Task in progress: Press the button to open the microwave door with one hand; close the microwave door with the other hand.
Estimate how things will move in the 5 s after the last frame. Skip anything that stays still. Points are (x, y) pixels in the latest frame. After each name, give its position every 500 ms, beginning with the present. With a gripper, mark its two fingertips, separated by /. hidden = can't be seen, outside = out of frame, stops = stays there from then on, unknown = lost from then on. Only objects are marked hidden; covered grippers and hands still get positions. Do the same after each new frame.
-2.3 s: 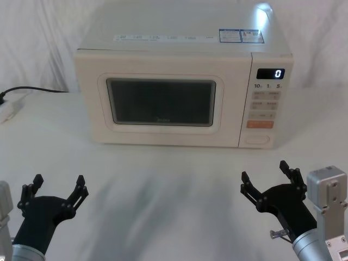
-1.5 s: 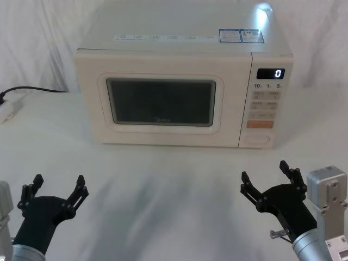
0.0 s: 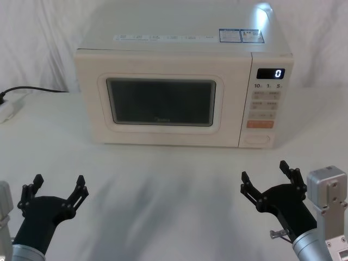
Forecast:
right gripper: (244, 173)/(283, 162) (247, 172)/(279, 162) (254, 170)/(273, 165) (258, 164)/(268, 162) (259, 156)/(266, 155) (260, 148)/(264, 148) (257, 146)/(261, 146) (254, 145)/(258, 144) (252, 142)/(255, 142) (254, 140)/(258, 139) (255, 138)/(259, 137)

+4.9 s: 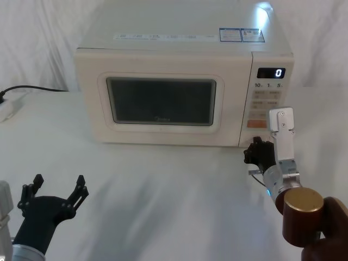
cream microwave door with window: (164, 98) (164, 98) (164, 98) (164, 98) (164, 98) (158, 115) (144, 132) (127, 142) (110, 152) (107, 154) (107, 154)
right gripper: (255, 138)/(259, 138) (255, 138)/(259, 137) (255, 137)/(259, 137) (256, 136)/(259, 136) (256, 136)/(259, 135) (256, 135)/(259, 135) (257, 137)/(261, 136) (260, 140)/(263, 139) (262, 142)/(266, 142) (276, 142)/(285, 141) (281, 147)/(303, 145)

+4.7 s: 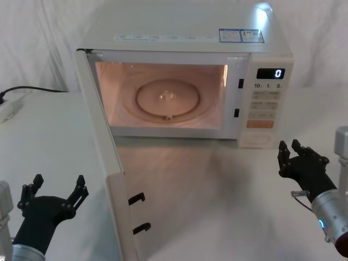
left gripper: (39, 176)/(81, 177) (39, 176)/(81, 177) (39, 176)/(81, 177) (39, 176)/(81, 177) (39, 176)/(81, 177) (39, 176)/(81, 177) (39, 176)/(81, 177) (39, 176)/(81, 177) (39, 176)/(81, 177) (44, 176)/(76, 176) (49, 176)/(72, 176)
right gripper: (282, 142)/(295, 141) (281, 150)/(309, 147) (282, 152)/(318, 150) (284, 152)/(320, 149) stops

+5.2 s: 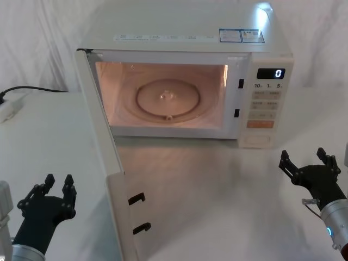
cream microwave door with window: (107, 154) (107, 154) (107, 154) (107, 154) (107, 154) (113, 153) (128, 147) (142, 137) (154, 126) (160, 117) (162, 110)
left gripper: (51, 176)/(70, 176) (43, 179)/(47, 180) (29, 181)/(34, 182) (33, 159)/(39, 161) (64, 144)/(69, 146) (90, 133)/(94, 134) (113, 120)/(118, 121) (137, 108)/(142, 109) (158, 97)/(163, 97) (168, 87)/(172, 88) (168, 81)/(172, 82)

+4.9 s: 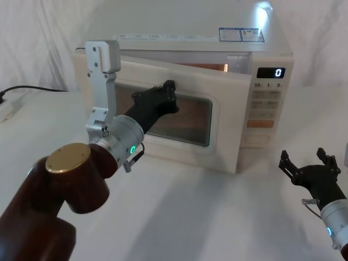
cream microwave door with window: (162, 111) (163, 107) (163, 105) (164, 103) (164, 101) stops
left gripper: (169, 82)/(172, 82) (168, 79)/(172, 79) (168, 76)/(172, 77) (168, 74)/(172, 74) (168, 71)/(172, 72) (168, 70)/(172, 70) (169, 69)/(173, 69) (170, 67)/(174, 67) (171, 66)/(175, 67) (170, 76)/(174, 76) (146, 92)/(150, 92)

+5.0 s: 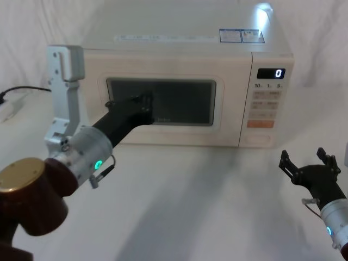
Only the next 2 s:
left gripper: (146, 92)/(150, 92) (118, 115)/(132, 117) (94, 140)/(122, 145) (83, 159)/(116, 163) (79, 163)/(114, 167)

